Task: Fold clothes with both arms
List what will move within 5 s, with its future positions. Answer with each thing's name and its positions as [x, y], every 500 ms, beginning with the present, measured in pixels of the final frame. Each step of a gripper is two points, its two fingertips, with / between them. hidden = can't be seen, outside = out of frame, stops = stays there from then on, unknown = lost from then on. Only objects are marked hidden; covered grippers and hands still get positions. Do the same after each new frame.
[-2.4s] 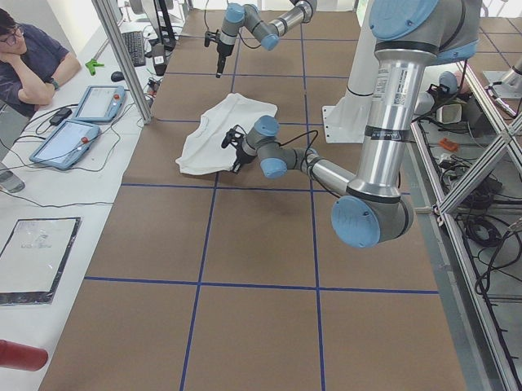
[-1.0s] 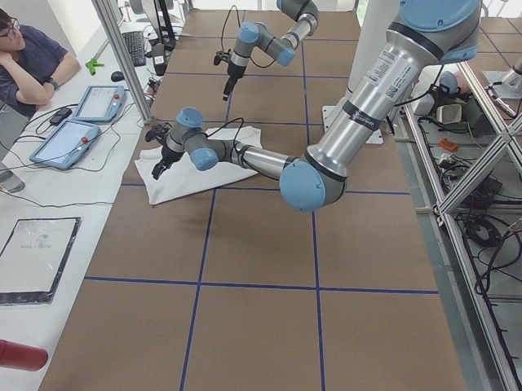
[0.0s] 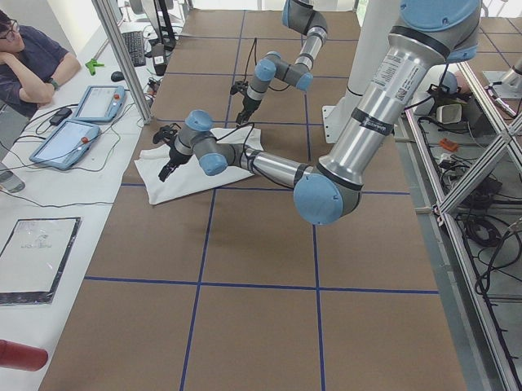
white cloth garment: [198, 164] [198, 164] [198, 164] [198, 164] [198, 164] [207, 155] [221, 141] [234, 128] [239, 128] [243, 128] [246, 129]
robot's right gripper: [238, 128]/[246, 120] [243, 132]/[249, 124] [244, 132]/[249, 125] [244, 133]/[249, 127] [245, 132]/[248, 129] [244, 129]/[244, 128] [240, 111]/[241, 110] [259, 94]/[260, 93] [283, 100]/[283, 100] [291, 103]/[291, 102] [277, 100]/[278, 91]

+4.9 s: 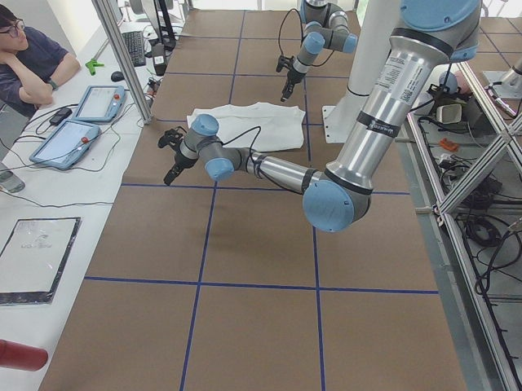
robot's left gripper: [167, 183]/[180, 170] [167, 183]/[180, 170] [167, 183]/[180, 170] [169, 184]/[181, 170] [170, 185]/[183, 171] [171, 185]/[184, 171] [172, 184]/[184, 170] [175, 179]/[187, 165] [207, 155]/[216, 138] [254, 141]/[258, 123] [285, 145]/[285, 129]
robot's right gripper: [282, 102]/[283, 94] [259, 102]/[261, 90] [235, 112]/[240, 98] [235, 117]/[238, 103] [238, 118]/[240, 103] [240, 109]/[240, 93] [240, 90]/[238, 74] [244, 82]/[242, 68] [253, 72]/[252, 62] [257, 71]/[258, 64] [258, 72]/[259, 65]

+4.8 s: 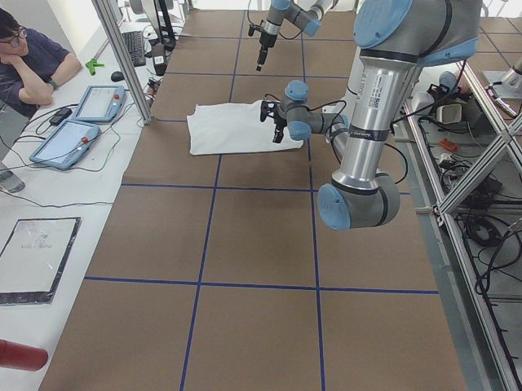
robot's left gripper: [274, 142]/[275, 125] [291, 149]/[290, 133] [296, 150]/[296, 139] [297, 144]/[297, 143] [297, 141]/[297, 140] [295, 139]/[295, 139] [293, 139]/[293, 138] stops
robot's right gripper: [258, 71]/[258, 65] [258, 72]/[259, 65] [258, 72]/[259, 66] [259, 73]/[260, 67] [264, 81]/[269, 77] [279, 96]/[286, 90] [290, 106]/[297, 100] [294, 111]/[302, 105] [295, 113]/[303, 107] stops

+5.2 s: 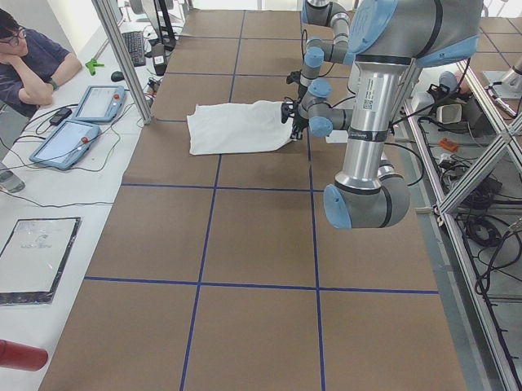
robot's left gripper: [291, 138]/[291, 138] [291, 138]/[291, 138] [291, 138]/[291, 137] [298, 123]/[298, 123] [309, 107]/[309, 107] [273, 114]/[274, 113] [238, 126]/[238, 126] [218, 140]/[218, 140] [213, 145]/[216, 138] [221, 150]/[228, 137] [225, 154]/[230, 141]
robot's right gripper: [297, 116]/[303, 111] [297, 118]/[303, 114] [298, 112]/[298, 112] [298, 96]/[299, 95] [303, 80]/[304, 80] [277, 79]/[278, 78] [243, 92]/[243, 92] [227, 104]/[227, 104] [221, 106]/[223, 104] [219, 105]/[226, 97] [220, 104]/[228, 95]

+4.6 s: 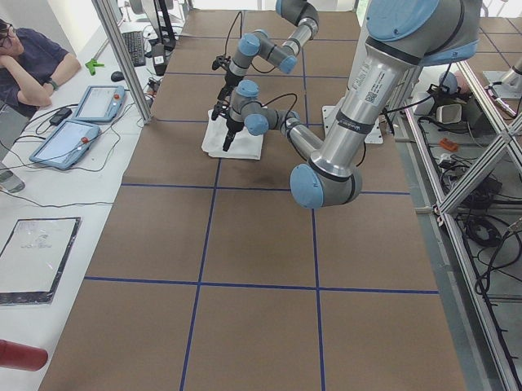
robot's left gripper: [225, 151]/[231, 138] [221, 155]/[226, 141] [205, 158]/[209, 145] [178, 160]/[185, 147] [163, 169]/[180, 157] [176, 232]/[192, 211] [200, 275]/[211, 248] [219, 277]/[226, 249] [225, 281]/[231, 252] [230, 286]/[236, 257] [231, 286]/[236, 257]
robot's right gripper: [219, 105]/[227, 96] [220, 104]/[227, 95] [220, 104]/[227, 95] [218, 100]/[224, 90] [213, 67]/[215, 57] [223, 23]/[220, 13] [251, 7]/outside [257, 5]/outside stops

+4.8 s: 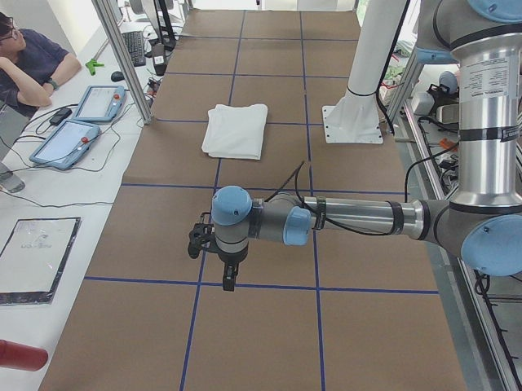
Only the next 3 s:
robot's left gripper: [231, 286]/[236, 257] [232, 288]/[237, 259] [233, 290]/[238, 261] [234, 292]/[238, 262] [236, 295]/[240, 266] stops

